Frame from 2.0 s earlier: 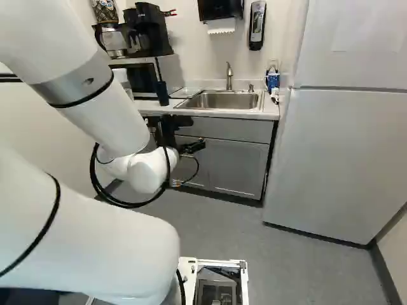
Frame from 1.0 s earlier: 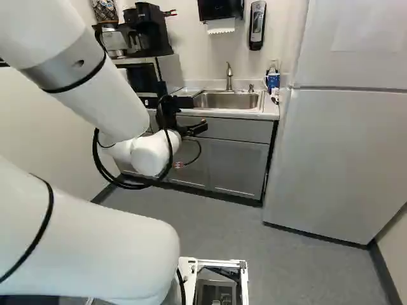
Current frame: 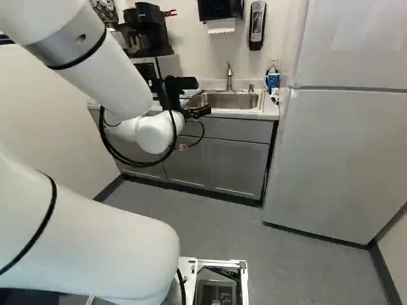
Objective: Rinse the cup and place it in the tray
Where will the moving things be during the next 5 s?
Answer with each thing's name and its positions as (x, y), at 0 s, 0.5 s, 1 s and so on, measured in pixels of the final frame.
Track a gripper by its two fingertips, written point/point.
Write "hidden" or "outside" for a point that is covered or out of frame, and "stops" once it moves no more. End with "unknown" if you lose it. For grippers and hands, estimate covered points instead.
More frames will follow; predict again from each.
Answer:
black two-finger gripper: (179, 105)/(208, 107) (181, 98)/(209, 100) (182, 92)/(211, 94) (183, 87)/(212, 88) (183, 81)/(212, 83) (183, 76)/(213, 78) (184, 72)/(213, 73) (184, 67)/(213, 68) (184, 62)/(213, 63) (184, 57)/(213, 58) (184, 56)/(213, 57)

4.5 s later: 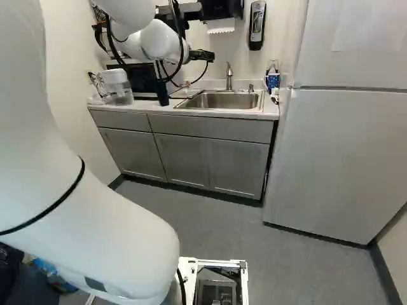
dark blue cup: (163, 93) (162, 94) (158, 95) (150, 97) (139, 100) (128, 103) (122, 106) (124, 108) (129, 109) (132, 110) (134, 110)
metal faucet lever: (228, 66) (228, 66) (227, 66) (222, 67) (216, 68) (211, 68) (210, 69) (215, 70) (224, 71) (229, 71) (232, 72)

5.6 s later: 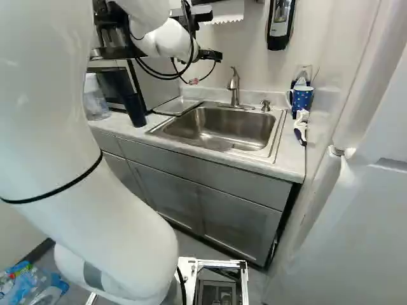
black two-finger gripper: (192, 58)/(220, 60) (196, 64)/(225, 64) (200, 68)/(229, 67) (204, 71)/(232, 70) (206, 72)/(234, 71) (207, 72)/(235, 71) (207, 68)/(235, 67) (205, 66)/(232, 66) (201, 66)/(229, 66) (193, 68)/(221, 68) (186, 76)/(216, 75)

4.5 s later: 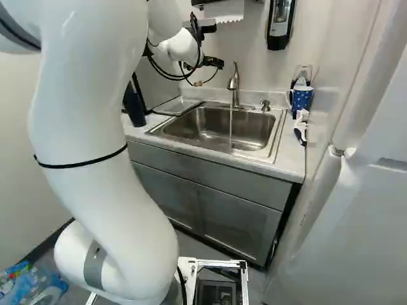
black two-finger gripper: (193, 68)/(221, 68) (186, 76)/(216, 75) (183, 85)/(214, 86) (183, 96)/(219, 99) (186, 105)/(227, 111) (191, 106)/(232, 113) (187, 107)/(229, 112) (178, 108)/(219, 112) (166, 109)/(207, 112) (155, 110)/(195, 112) (146, 111)/(184, 112)

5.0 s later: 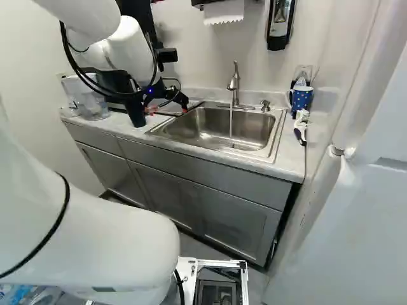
black two-finger gripper: (146, 111)/(184, 112) (135, 113)/(174, 111) (128, 115)/(165, 111) (121, 118)/(156, 112) (118, 119)/(150, 113) (120, 121)/(150, 113) (121, 122)/(151, 113) (119, 117)/(148, 109) (117, 112)/(146, 105) (118, 108)/(146, 103) (118, 105)/(146, 102)

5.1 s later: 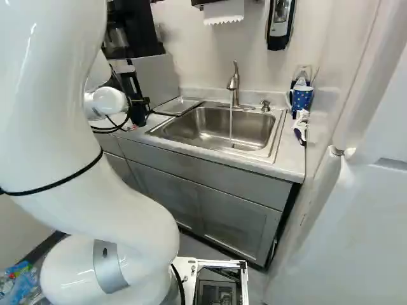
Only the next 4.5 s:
dark blue cup: (135, 111) (135, 111) (134, 111) (133, 112) (133, 112) (137, 108) (145, 102) (154, 96) (162, 93) (171, 91)
black two-finger gripper: (118, 105)/(146, 102) (119, 106)/(146, 104) (121, 107)/(144, 105) (123, 108)/(142, 106) (124, 109)/(141, 107) (127, 104)/(145, 103) (135, 97)/(152, 96) (144, 90)/(161, 89) (153, 87)/(170, 86) (162, 85)/(179, 85)

